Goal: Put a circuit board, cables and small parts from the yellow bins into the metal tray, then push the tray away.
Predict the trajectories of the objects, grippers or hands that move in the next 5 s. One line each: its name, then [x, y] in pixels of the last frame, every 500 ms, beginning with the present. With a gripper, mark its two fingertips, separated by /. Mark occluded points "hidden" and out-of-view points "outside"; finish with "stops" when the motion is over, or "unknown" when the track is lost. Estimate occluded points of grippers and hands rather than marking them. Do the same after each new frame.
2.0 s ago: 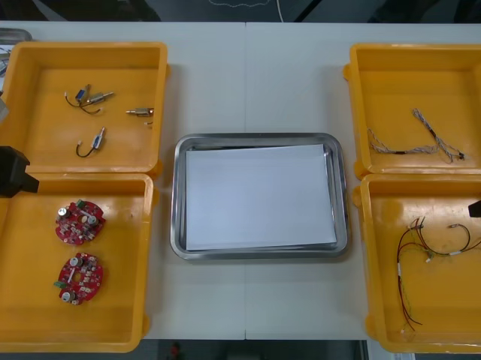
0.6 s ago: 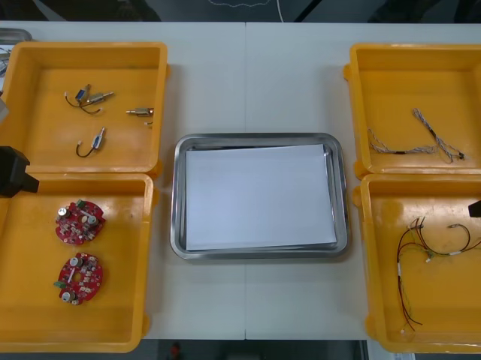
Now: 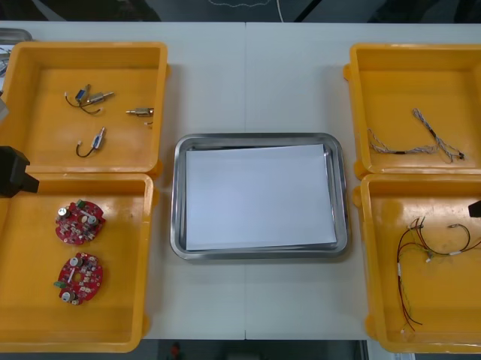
robot's left gripper: [35, 189]/[4, 189] [34, 189]/[4, 189] [35, 189]/[4, 189] [35, 189]/[4, 189] [38, 200]/[8, 201] [42, 200]/[13, 202] [46, 196]/[18, 196] [59, 194]/[32, 194] [68, 201]/[43, 201] [74, 210]/[49, 209] [76, 211]/[52, 210]
robot's right gripper: [470, 213]/outside [470, 213]/outside [470, 213]/outside [470, 213]/outside [468, 213]/outside [469, 222]/outside [457, 241]/outside [466, 234]/outside [448, 239]/[465, 262] [442, 240]/[458, 263] [438, 241]/[450, 265]

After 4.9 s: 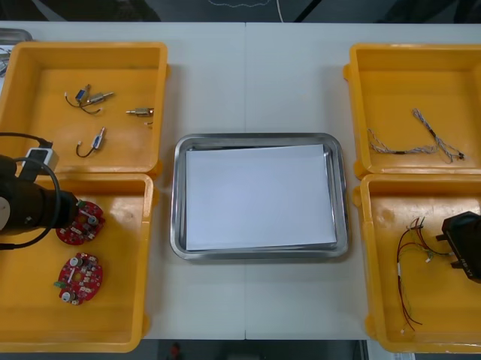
red circuit board: [80, 222] [80, 222] [79, 223] [77, 223] [75, 223] [71, 229] [105, 223] [142, 220] [179, 219] [215, 218] [215, 215]
multicolored wire harness: [449, 245] [449, 244] [450, 242] [460, 237] [470, 232] [477, 219] [479, 214] [475, 218] [469, 225] [463, 231] [461, 229]
robot's left gripper: [76, 211]/[51, 210] [78, 212]/[54, 211] [73, 211]/[64, 211] [72, 211]/[65, 211] [63, 213]/[55, 213] [56, 218]/[48, 217] [92, 203]/[84, 199] [169, 192]/[162, 189] [202, 192]/[195, 190] [208, 205]/[201, 203] [208, 203]/[201, 202]
robot's right gripper: [439, 241]/[452, 264] [435, 242]/[446, 266] [439, 253]/[439, 253] [463, 257]/[463, 258] outside outside outside outside outside [474, 233]/[474, 232] [468, 228]/[468, 227]

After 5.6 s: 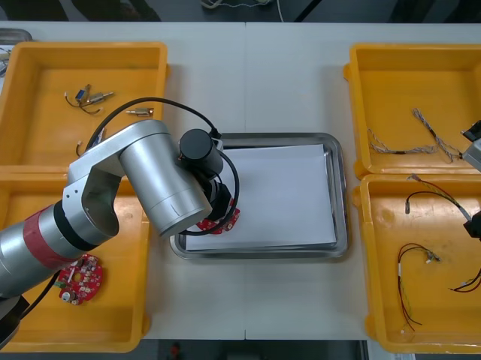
multicolored wire harness: [459, 227] [449, 223] [397, 222] [343, 223] [317, 217] [295, 216] [290, 217] stops
robot's left gripper: [217, 205]/[194, 198] [209, 194]/[185, 189] [181, 144]/[153, 145] [130, 125]/[103, 124] [109, 105]/[84, 104] [100, 95]/[78, 91] [87, 86]/[66, 80] [85, 80]/[63, 76] [83, 85]/[62, 82] [90, 95]/[70, 92] [94, 93]/[74, 90]
robot's right gripper: [467, 228]/[468, 227] [455, 219]/[456, 218] [399, 217]/[399, 216] [347, 219]/[347, 218] [319, 209]/[319, 208] [295, 209]/[295, 208] [291, 223]/[291, 222] [294, 214]/[294, 214] [296, 222]/[296, 206] [293, 227]/[293, 203] [303, 219]/[304, 194]

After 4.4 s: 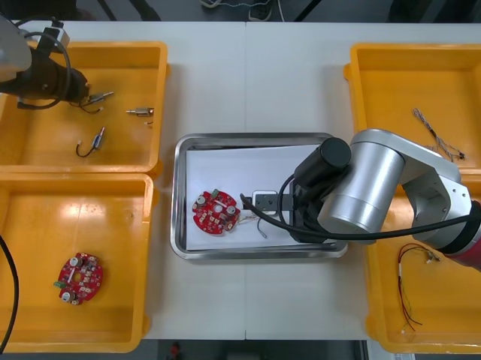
blue and silver solenoid: [83, 97] [83, 97] [83, 97] [83, 97] [83, 98] [83, 98] [83, 98] [84, 95] [82, 89] [73, 79] [70, 74]
robot's left gripper: [88, 94]/[67, 91] [94, 93]/[74, 90] [93, 93]/[73, 90] [91, 94]/[71, 90] [91, 101]/[70, 97] [93, 101]/[73, 97] [87, 98]/[80, 97] [88, 100]/[80, 98] [85, 87]/[78, 86] [79, 77]/[71, 74] [78, 71]/[69, 69]
robot's right gripper: [294, 226]/[294, 202] [301, 224]/[301, 199] [326, 203]/[330, 176] [360, 166]/[369, 139] [417, 140]/[434, 115] [465, 131]/outside [474, 130]/outside [467, 104]/outside [456, 113]/[479, 107] [431, 129]/[452, 126] [424, 135]/[445, 132]

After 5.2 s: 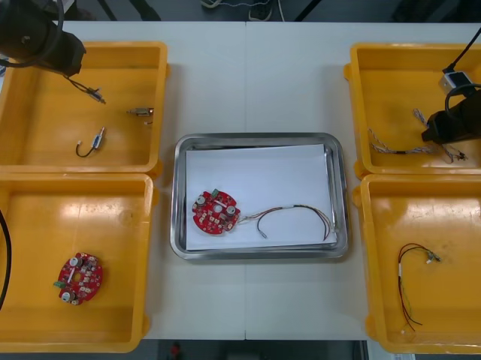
blue and silver solenoid: [68, 72] [68, 72] [71, 81] [76, 94] [81, 108] [84, 114] stops
silver solenoid: [92, 92] [90, 93] [92, 96] [95, 101] [98, 107] stops
gray twisted cable: [437, 137] [436, 138] [442, 138] [454, 128] [466, 112] [466, 94] [451, 89] [437, 93] [427, 97] stops
robot's left gripper: [77, 71]/[69, 68] [77, 69]/[69, 68] [79, 77]/[71, 75] [82, 99]/[75, 97] [86, 108]/[79, 106] [86, 117]/[79, 115] [96, 116]/[76, 112] [96, 116]/[75, 112] [94, 121]/[73, 117] [89, 119]/[81, 117] [88, 120]/[81, 118]
robot's right gripper: [422, 139]/[443, 136] [427, 144]/[439, 142] [432, 142]/[432, 142] [458, 130]/[459, 130] [469, 124]/[470, 124] [472, 99]/[472, 99] [452, 94]/[453, 94] [430, 105]/[430, 105] stops

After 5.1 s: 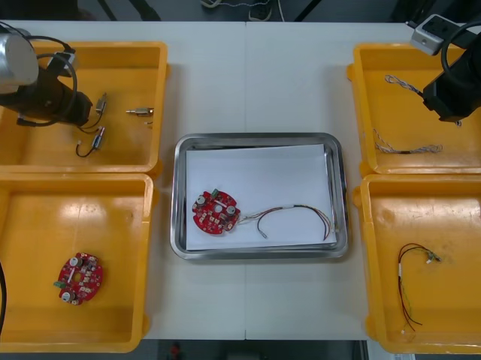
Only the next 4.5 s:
blue and silver solenoid: [82, 117] [76, 104] [80, 92] [122, 111] [164, 131] [206, 150] [208, 157] [209, 164] [213, 167] [214, 168]
robot's left gripper: [85, 119]/[78, 118] [78, 104]/[71, 103] [82, 91]/[75, 88] [123, 96]/[114, 96] [181, 126]/[173, 125] [205, 152]/[197, 152] [211, 156]/[203, 156] [210, 164]/[202, 163] [219, 165]/[196, 163] [219, 163]/[195, 161]

